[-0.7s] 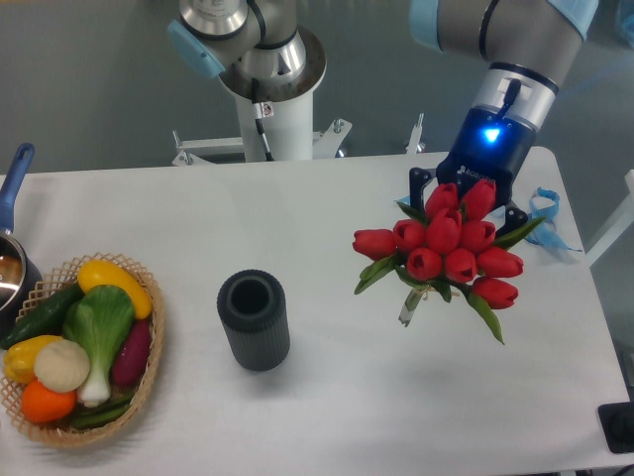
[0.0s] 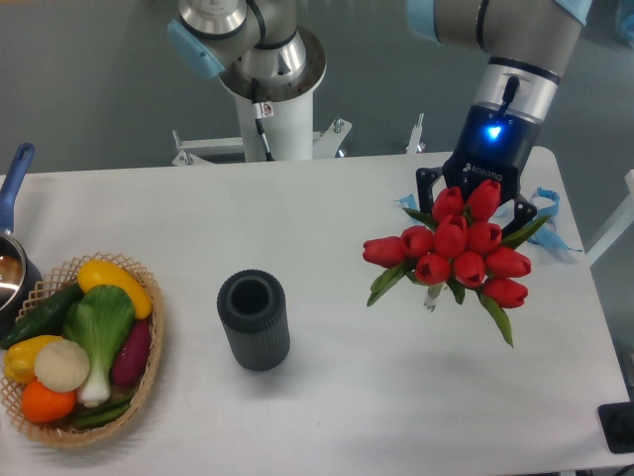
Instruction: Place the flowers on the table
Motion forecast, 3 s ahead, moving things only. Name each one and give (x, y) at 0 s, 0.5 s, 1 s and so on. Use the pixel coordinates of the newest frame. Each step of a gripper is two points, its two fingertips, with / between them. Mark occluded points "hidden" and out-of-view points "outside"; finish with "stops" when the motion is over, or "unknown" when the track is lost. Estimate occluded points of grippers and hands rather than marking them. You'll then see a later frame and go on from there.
red tulip bouquet: (455, 257) (444, 271) (423, 311) (414, 342) (409, 368) stops
gripper: (458, 274)/(431, 263) (468, 262)/(443, 254) (444, 290)/(424, 280) (437, 336)/(419, 324) (430, 359)/(412, 346) (456, 355)/(404, 322) (526, 280)/(463, 252)

